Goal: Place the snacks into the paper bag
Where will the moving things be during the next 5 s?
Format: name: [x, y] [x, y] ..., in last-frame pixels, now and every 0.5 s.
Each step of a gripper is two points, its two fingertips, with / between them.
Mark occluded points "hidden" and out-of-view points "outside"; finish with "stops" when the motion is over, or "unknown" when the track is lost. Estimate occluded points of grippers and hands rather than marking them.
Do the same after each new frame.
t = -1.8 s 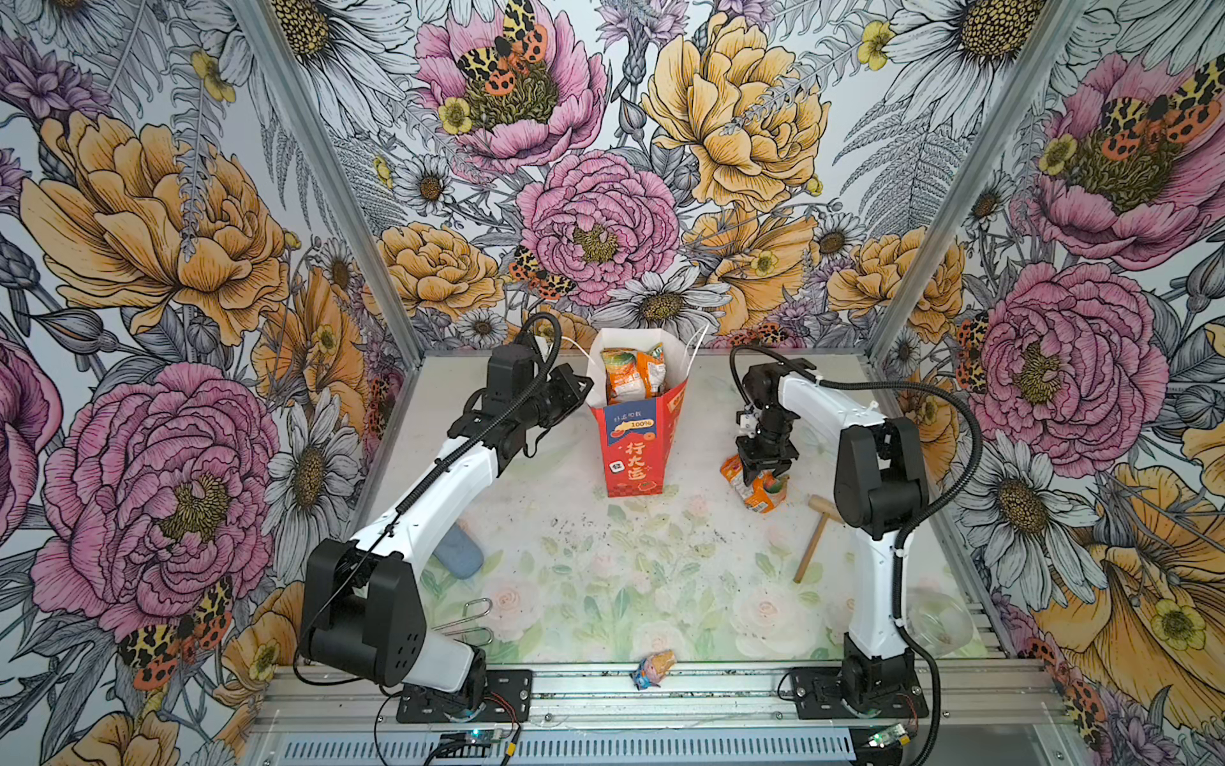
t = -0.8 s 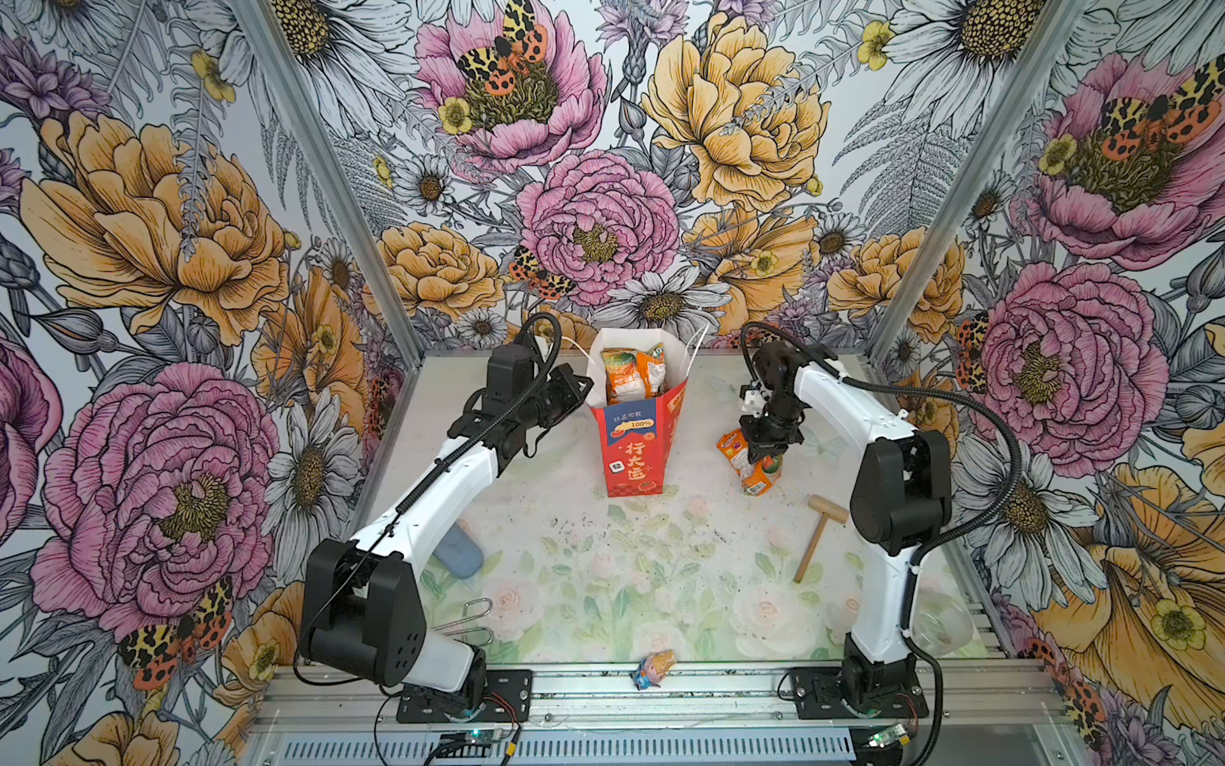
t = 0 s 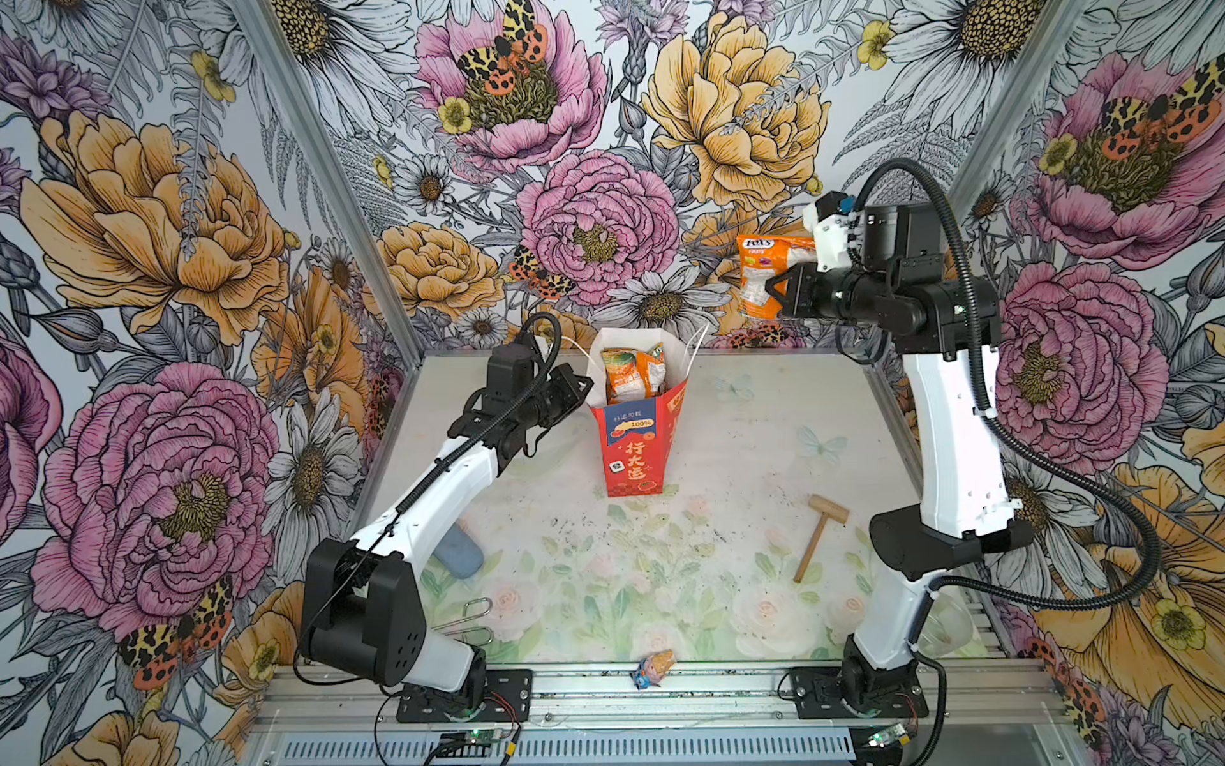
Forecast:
orange and white snack packet: [773, 276] [701, 243] [643, 291] [634, 339] [620, 364] [624, 371] [628, 377] [630, 382] [631, 394] stops
robot's right gripper: [767, 286]/[772, 286] [692, 253]/[696, 252] [643, 299]/[647, 298] [637, 346]/[641, 345] [624, 371]/[628, 370] [626, 382]/[629, 381] [632, 382]/[635, 382] [633, 391]/[636, 391] [630, 395]/[643, 395] [626, 386]/[646, 385] [632, 378]/[654, 375]

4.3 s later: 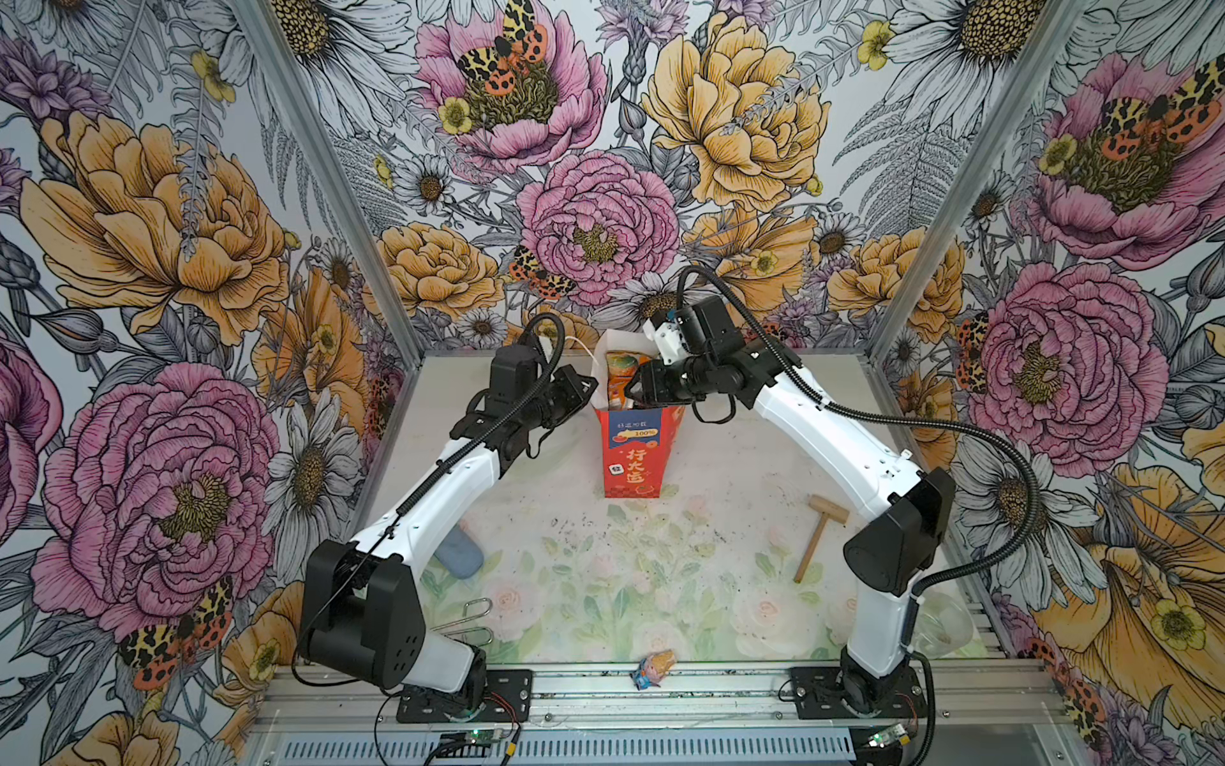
robot's left gripper: [595, 384]/[597, 382] [596, 376]/[605, 369] [594, 379]/[605, 371] [587, 376]/[600, 370] [536, 370]/[551, 362] [518, 405]/[537, 392] [514, 414]/[550, 388] [510, 412]/[546, 386] [500, 408]/[538, 385] [471, 404]/[517, 387] [445, 423]/[494, 409]
robot's right gripper: [626, 392]/[646, 391] [629, 379]/[650, 377] [636, 376]/[658, 373] [666, 354]/[691, 348] [745, 343]/[775, 341] [751, 377]/[781, 377] [761, 390]/[789, 393] [774, 391]/[802, 393] [781, 395]/[811, 397] [785, 393]/[819, 395] [802, 401]/[836, 405]

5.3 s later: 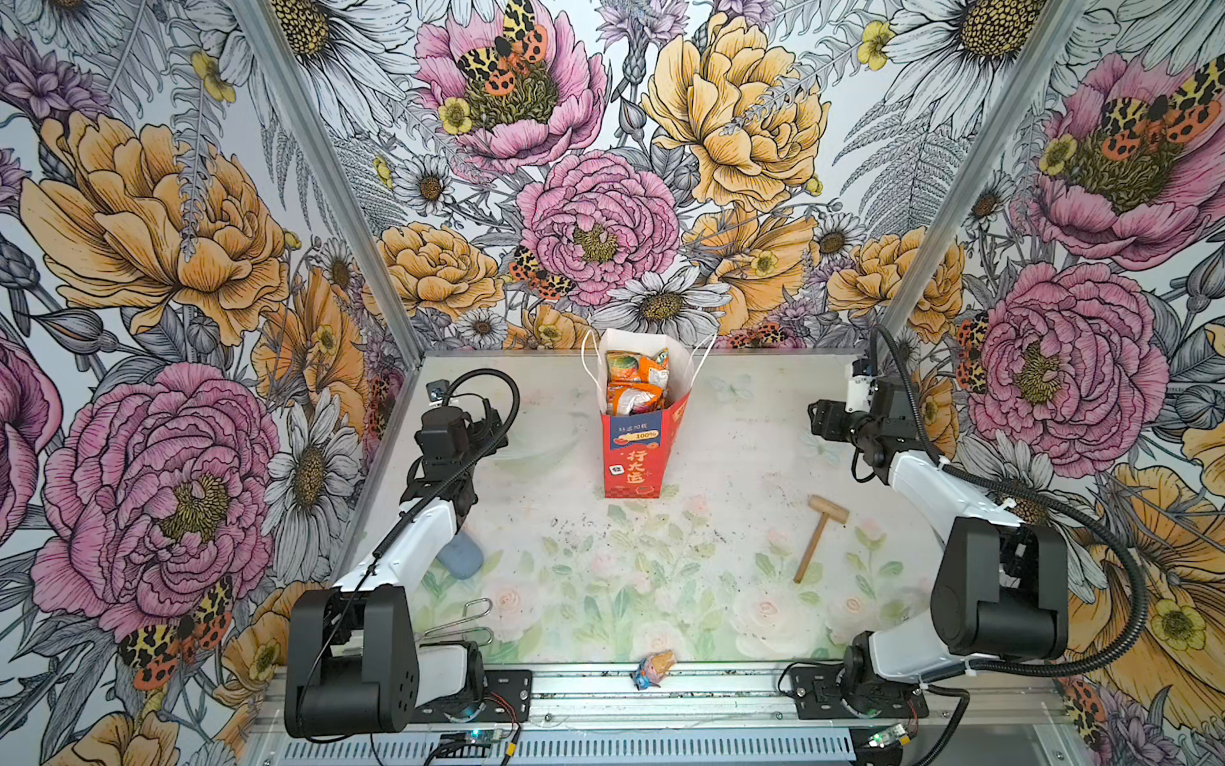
robot's left gripper: [444, 426]/[493, 413] [449, 431]/[496, 418] [445, 442]/[492, 429] [447, 448]/[493, 436] [450, 444]/[497, 434] stops
robot's right gripper: [809, 407]/[842, 411] [806, 423]/[839, 426] [804, 440]/[837, 443] [793, 438]/[828, 440] [800, 444]/[835, 446] stops

